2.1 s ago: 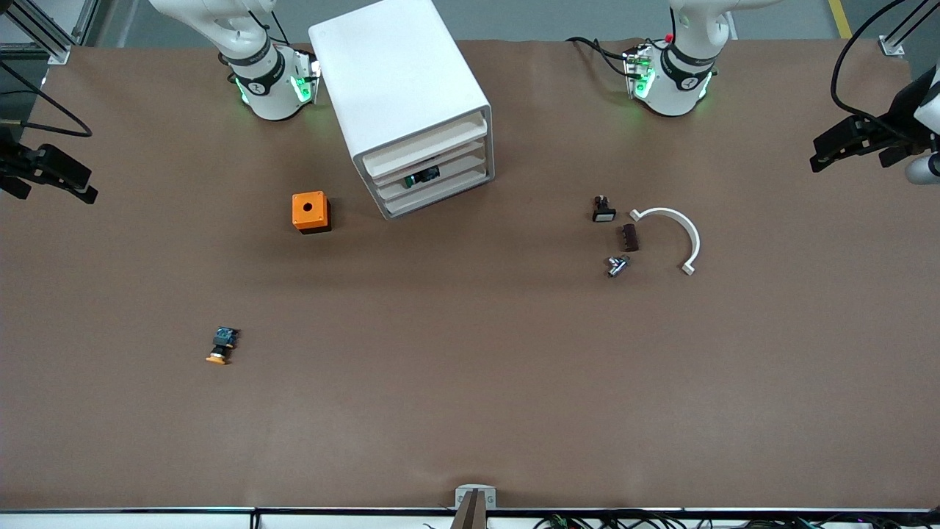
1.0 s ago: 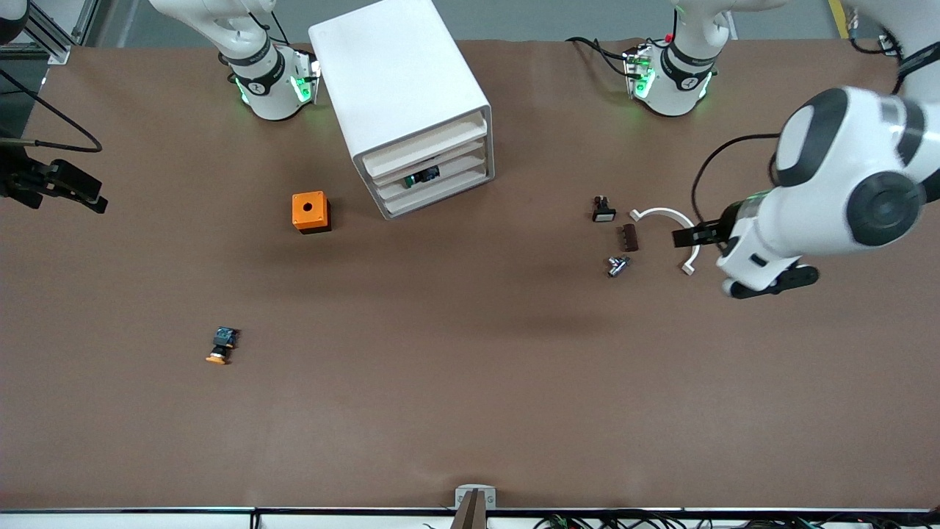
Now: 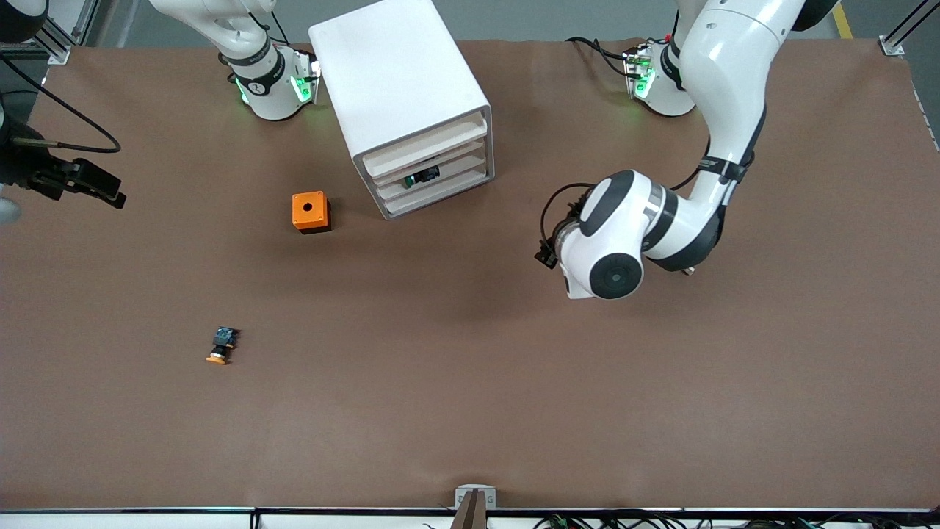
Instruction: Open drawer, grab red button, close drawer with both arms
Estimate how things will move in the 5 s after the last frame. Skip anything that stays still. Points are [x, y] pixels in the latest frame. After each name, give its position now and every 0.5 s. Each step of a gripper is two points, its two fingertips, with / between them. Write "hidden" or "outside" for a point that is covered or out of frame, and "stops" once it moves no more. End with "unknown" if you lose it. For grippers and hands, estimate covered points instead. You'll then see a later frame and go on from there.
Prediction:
white drawer: [414, 141] [414, 141] [414, 141] [414, 141] [414, 141] [426, 158] [441, 182] [445, 195] [448, 203] stops
red push button: [421, 176] [421, 176] [421, 176] [421, 176] [421, 176] [436, 191] [454, 214] [458, 230] [461, 241] stops
robot's left gripper: [543, 241]/[569, 207] [502, 216]/[510, 178] [474, 196]/[471, 171] [452, 174]/[448, 157] [444, 158]/[443, 154] [453, 173]/[451, 169] [486, 225]/[486, 220] [497, 238]/[497, 231] [529, 264]/[527, 234] [571, 291]/[569, 253] [620, 310]/[618, 266]
robot's right gripper: [63, 195]/[121, 202] [98, 189]/[154, 202] [150, 207]/[201, 223] [216, 219]/[263, 237] [281, 235]/[321, 259] [335, 240]/[368, 270] [372, 243]/[400, 276] [411, 225]/[436, 259] [442, 199]/[466, 232] [453, 219]/[473, 252] [463, 222]/[482, 253]

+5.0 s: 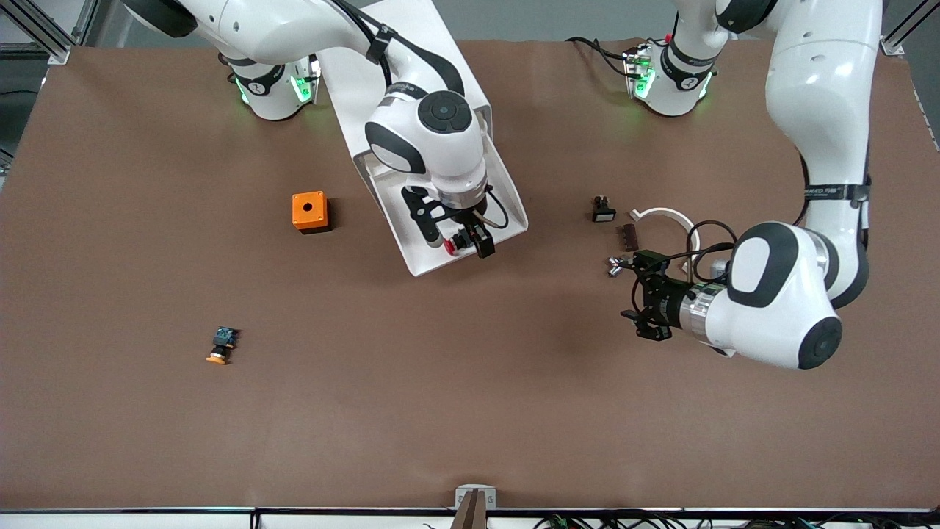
white drawer: [448, 203] [448, 203] [448, 203] [448, 203] [448, 203] [442, 192] [426, 163] [414, 141] stops
red push button: [461, 241] [461, 241] [461, 241] [413, 277] [356, 315] [299, 346] [274, 354] [255, 359] stops
robot's left gripper: [624, 310]/[621, 266] [616, 317]/[617, 270] [573, 320]/[589, 278] [540, 312]/[572, 283] [493, 290]/[531, 274] [469, 264]/[508, 250] [449, 230]/[486, 213] [431, 198]/[468, 183] [422, 183]/[460, 170] [420, 179]/[458, 167] [427, 188]/[467, 177]
robot's right gripper: [464, 222]/[482, 253] [466, 223]/[481, 247] [469, 229]/[478, 243] [427, 249]/[440, 262] [357, 298]/[374, 307] [266, 335]/[284, 337] [237, 348]/[254, 348] [249, 346]/[265, 346] [234, 349]/[269, 348] [167, 345]/[215, 343] [110, 287]/[166, 285]

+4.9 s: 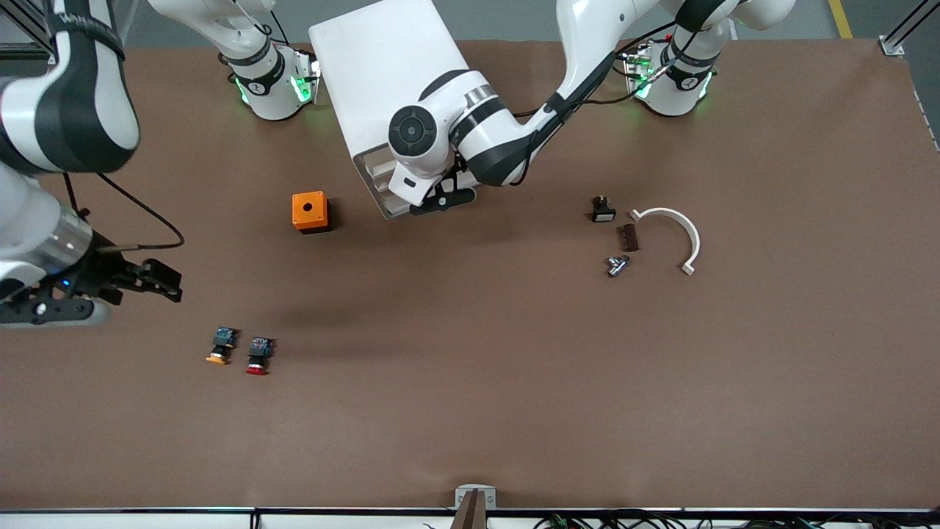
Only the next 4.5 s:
robot's left gripper: [421, 178]/[460, 168] [511, 261]/[556, 245] [617, 290]/[664, 268] [691, 287]/[741, 265] [758, 271]/[815, 255] [794, 254]/[854, 241] [791, 236]/[854, 224] [791, 191]/[852, 179] [758, 171]/[818, 163] [777, 173]/[837, 162]
robot's right gripper: [121, 299]/[177, 296] [83, 251]/[143, 249] [53, 225]/[114, 225] stops

